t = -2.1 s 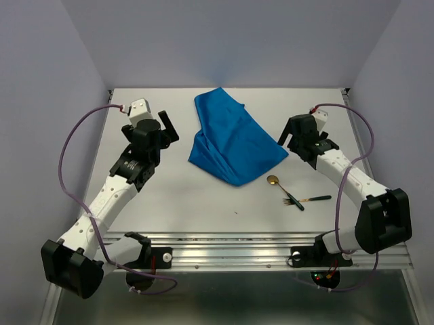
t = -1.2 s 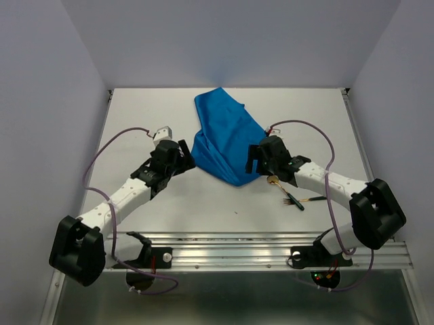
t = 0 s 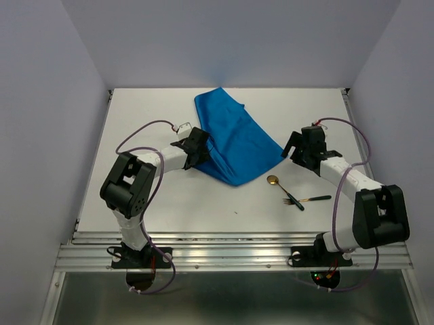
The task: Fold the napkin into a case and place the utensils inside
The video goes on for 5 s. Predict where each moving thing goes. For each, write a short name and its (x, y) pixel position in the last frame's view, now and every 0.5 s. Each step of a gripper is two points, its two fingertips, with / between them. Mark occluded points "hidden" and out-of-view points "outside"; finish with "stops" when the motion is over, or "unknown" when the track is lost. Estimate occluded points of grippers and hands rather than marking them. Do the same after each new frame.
blue cloth napkin: (233, 139) (232, 140) (230, 141) (228, 142) (227, 142) (225, 143) stops
robot's left gripper: (192, 163)/(205, 158) (200, 161)/(200, 161) (195, 160)/(195, 160) (186, 159)/(189, 158) (185, 157)/(191, 154) (185, 155)/(191, 153) (187, 153)/(187, 153) (183, 152)/(183, 152) (186, 159)/(186, 159) (185, 162)/(185, 162) (175, 153)/(175, 153)
robot's right gripper: (283, 153)/(300, 162) (278, 157)/(293, 165) (279, 154)/(281, 155) (266, 163)/(266, 163) (266, 169)/(266, 169) (266, 168)/(266, 168) (266, 168)/(266, 168) (266, 168)/(266, 168) (266, 168)/(266, 168) (266, 168)/(266, 168) (267, 166)/(270, 167)

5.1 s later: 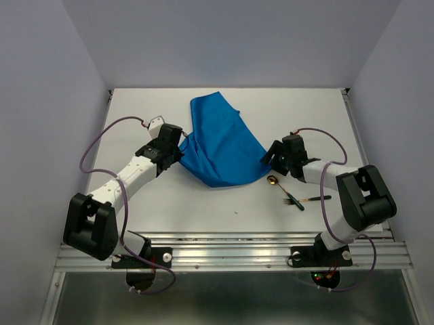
blue cloth napkin: (223, 144) (223, 144) (221, 142) (213, 118) (204, 107) (203, 141) (204, 170) (205, 180) (205, 162) (205, 144) (204, 149)
robot's left gripper: (175, 155)/(175, 155) (175, 155)/(175, 155) (175, 155)/(175, 155) (141, 87)/(141, 87) (91, 61)/(91, 61) (68, 88)/(68, 88) (114, 104)/(114, 104) (142, 121)/(142, 121) (143, 100)/(143, 100) (146, 94)/(146, 94) (145, 103)/(145, 103)
robot's right gripper: (263, 161)/(273, 167) (260, 155)/(275, 165) (268, 161)/(268, 161) (290, 78)/(290, 78) (314, 49)/(314, 49) (340, 73)/(340, 73) (295, 99)/(295, 99) (267, 123)/(267, 123) (261, 102)/(261, 102) (262, 89)/(262, 89) (264, 111)/(264, 111)

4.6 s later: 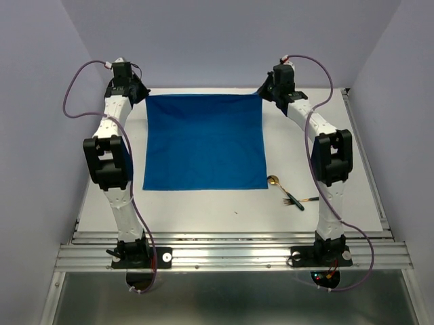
blue cloth napkin: (205, 143) (204, 150) (205, 162) (206, 164) stops
gold spoon with green handle: (284, 192) (284, 192) (284, 192) (284, 192) (284, 192) (284, 192) (284, 192) (290, 192) (295, 190) stops
robot's left gripper: (146, 94)/(146, 94) (145, 106)/(145, 106) (145, 140)/(145, 140) (143, 153)/(143, 153) (146, 165)/(146, 165) (136, 173)/(149, 160) (142, 148)/(154, 140) (153, 156)/(164, 149) (153, 156)/(165, 150) (156, 153)/(168, 146) (180, 139)/(192, 134)
robot's right gripper: (262, 90)/(262, 90) (265, 113)/(265, 113) (268, 147)/(268, 147) (264, 162)/(264, 162) (265, 175)/(265, 175) (262, 178)/(274, 183) (273, 176)/(274, 176) (275, 182)/(275, 182) (288, 175)/(291, 176) (266, 176)/(275, 179) (259, 160)/(266, 163)

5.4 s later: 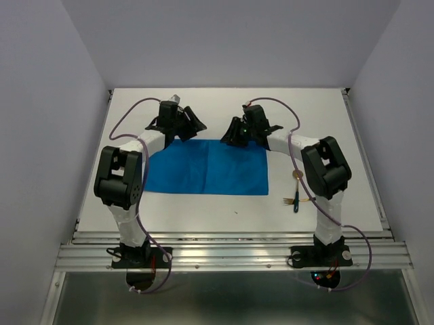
blue cloth napkin: (205, 167) (205, 167) (207, 167) (211, 166) (221, 163) (218, 161) stops
robot's left gripper: (197, 133)/(206, 127) (201, 137)/(208, 131) (199, 141)/(206, 135) (178, 139)/(185, 133) (168, 140)/(175, 133) (175, 129)/(182, 123) (175, 134)/(182, 128) (161, 132)/(168, 126) (160, 131)/(168, 125) (181, 135)/(188, 130) (174, 135)/(181, 130)
robot's right gripper: (221, 141)/(227, 143) (214, 138)/(218, 141) (214, 140)/(218, 142) (227, 140)/(231, 143) (236, 139)/(240, 142) (230, 137)/(234, 139) (230, 137)/(234, 139) (230, 137)/(234, 139) (230, 137)/(234, 139) (231, 137)/(235, 139) (247, 139)/(252, 141)

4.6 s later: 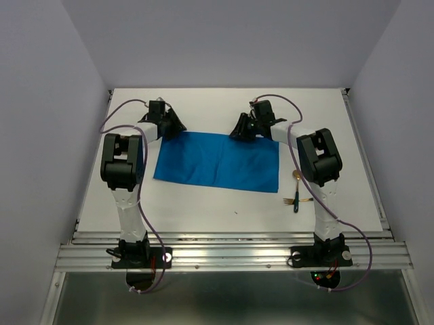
robot's left gripper: (178, 134)/(186, 129) (173, 135)/(181, 130) (172, 136)/(179, 130) (174, 122)/(184, 117) (174, 113)/(186, 107) (176, 133)/(189, 128) (150, 139)/(162, 132) (152, 142)/(164, 136) (142, 150)/(153, 143) (148, 158)/(158, 151) (158, 156)/(169, 150)
robot's right gripper: (231, 137)/(236, 139) (253, 139)/(258, 141) (275, 137)/(281, 140) (275, 142)/(284, 147) (266, 153)/(273, 156) (265, 156)/(265, 156) (269, 154)/(278, 157) (267, 159)/(269, 160) (267, 160)/(267, 160) (271, 158)/(271, 158) (269, 150)/(269, 150)

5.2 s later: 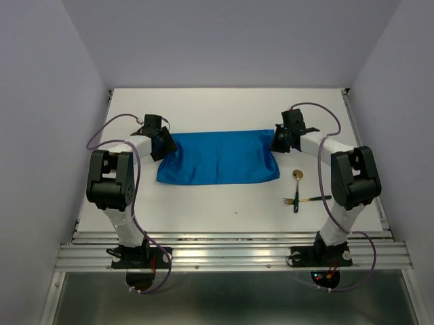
blue cloth napkin: (219, 158) (212, 156) (204, 155) (203, 155) (211, 157) (219, 159) (221, 160) (220, 160) (217, 161) (213, 161) (212, 160)
robot's left gripper: (164, 156)/(175, 150) (167, 157)/(178, 151) (161, 151)/(172, 144) (155, 151)/(165, 144) (162, 153)/(172, 146) (183, 151)/(193, 145) (186, 153)/(196, 147) (179, 156)/(189, 150) (182, 155)/(192, 149) stops
robot's right gripper: (268, 148)/(268, 148) (242, 136)/(242, 136) (219, 138)/(219, 138) (212, 140)/(212, 140) (209, 142)/(209, 142) (226, 143)/(226, 143) (230, 142)/(230, 142) (213, 148)/(213, 148) (202, 151)/(202, 151) (197, 151)/(197, 151) (195, 150)/(195, 150)

